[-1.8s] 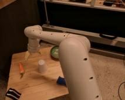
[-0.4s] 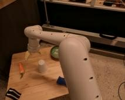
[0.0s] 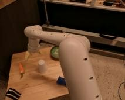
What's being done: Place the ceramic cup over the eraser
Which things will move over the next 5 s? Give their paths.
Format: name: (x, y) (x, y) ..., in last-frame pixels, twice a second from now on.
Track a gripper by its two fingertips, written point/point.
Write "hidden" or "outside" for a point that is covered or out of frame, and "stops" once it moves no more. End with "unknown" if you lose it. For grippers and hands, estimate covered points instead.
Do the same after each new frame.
robot's right gripper: (27, 61)/(39, 56) (25, 62)/(39, 56) (27, 65)/(39, 56) (27, 65)/(40, 56) (32, 62)/(44, 55) (37, 57)/(49, 52) (35, 58)/(47, 52) (36, 61)/(48, 56) (33, 65)/(45, 58) (33, 68)/(45, 61) (35, 69)/(46, 64)

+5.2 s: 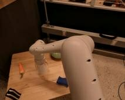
white cup: (42, 67) (42, 67) (41, 66) (37, 61) (34, 59) (33, 60) (31, 65) (27, 70) (19, 73) (17, 77) (13, 82)
robot's right gripper: (37, 68)/(45, 64) (40, 66)/(41, 66) (40, 64)/(40, 63) (38, 58)/(38, 57) (33, 57)/(34, 57) (33, 57)/(34, 57) (32, 62)/(33, 61) (29, 68)/(29, 67) (20, 69)/(21, 68) (18, 72)/(19, 71) (14, 77)/(14, 76)

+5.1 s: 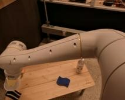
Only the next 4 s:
white cup: (12, 83) (10, 86) (8, 87) (9, 90) (8, 92) (8, 94) (10, 94) (13, 94) (15, 94)
robot's right gripper: (12, 78)/(12, 77) (8, 81)/(9, 80) (6, 83)/(6, 82) (6, 85)/(7, 84) (6, 88)/(6, 87) (5, 91)/(6, 87) (7, 98)/(10, 81) outside/(10, 80) (6, 99)/(11, 80)

